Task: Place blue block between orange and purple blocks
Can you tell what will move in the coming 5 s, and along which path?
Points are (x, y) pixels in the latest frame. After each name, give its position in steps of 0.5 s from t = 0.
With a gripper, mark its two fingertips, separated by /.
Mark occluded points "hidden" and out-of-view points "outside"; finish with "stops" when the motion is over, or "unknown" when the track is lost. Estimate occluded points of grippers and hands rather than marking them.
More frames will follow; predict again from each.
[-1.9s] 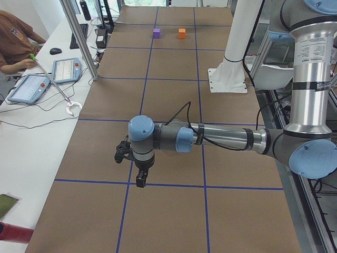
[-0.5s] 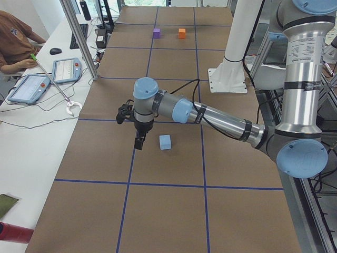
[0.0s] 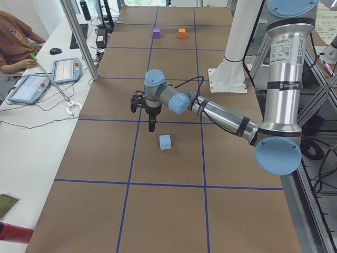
light blue block: (165, 142) (165, 142) (165, 142) (163, 135) (160, 124) (157, 112) (157, 95) (158, 76) (159, 72) (159, 75) (159, 76)
robot's left gripper: (151, 132)/(153, 118) (160, 139)/(160, 126) (165, 145)/(164, 133) (167, 148)/(166, 136) (168, 142)/(168, 135) (161, 122)/(160, 115) (154, 88)/(154, 82) (158, 75)/(159, 70) (160, 77)/(160, 72) (160, 79)/(161, 73) (157, 77)/(157, 68)
robot's right gripper: (170, 5)/(170, 1) (170, 5)/(170, 1) (170, 5)/(170, 1) (170, 5)/(169, 1) (167, 3)/outside (164, 2)/outside (160, 2)/outside (152, 11)/(155, 9) (151, 16)/(153, 13) (153, 13)/(156, 10) (157, 20)/(160, 17)

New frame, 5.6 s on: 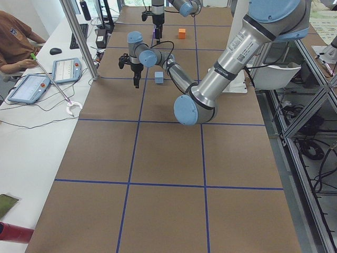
light blue block: (159, 77) (159, 77) (159, 77) (159, 77) (159, 77) (159, 67) (160, 54) (163, 39) (166, 24) (167, 20) (168, 24)
robot's left gripper: (138, 89)/(140, 79) (130, 115)/(135, 104) (129, 124)/(135, 113) (129, 125)/(135, 114) (129, 125)/(135, 114) (128, 124)/(134, 113) (126, 134)/(132, 122) (125, 160)/(131, 145) (128, 170)/(135, 154) (128, 174)/(135, 158) (128, 174)/(135, 158)
robot's right gripper: (159, 44)/(161, 38) (158, 63)/(159, 56) (159, 74)/(158, 66) (159, 79)/(158, 71) (159, 81)/(158, 74) (158, 76)/(158, 71) (160, 48)/(160, 44) (163, 27)/(163, 23) (166, 19)/(166, 16) (167, 22)/(167, 19) (168, 27)/(167, 24)

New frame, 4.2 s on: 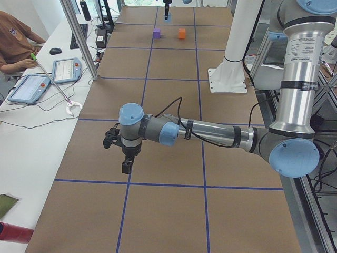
light blue block: (167, 17) (167, 22) (169, 27) (170, 31) stops
robot's left gripper: (128, 173)/(135, 156) (128, 174)/(135, 158) (128, 174)/(135, 158) (128, 174)/(135, 158) (128, 175)/(135, 159) (128, 175)/(135, 159) (128, 175)/(135, 159) (127, 175)/(134, 159) (127, 175)/(134, 159) (130, 178)/(137, 161) (135, 186)/(143, 169)
robot's right gripper: (167, 20)/(167, 17) (167, 24)/(167, 21) (168, 29)/(168, 26) (169, 34)/(169, 31) (169, 35)/(169, 32) (168, 36)/(168, 33) (168, 36)/(168, 32) (168, 35)/(168, 30) (164, 23)/(164, 19) (163, 4)/outside (170, 1)/outside

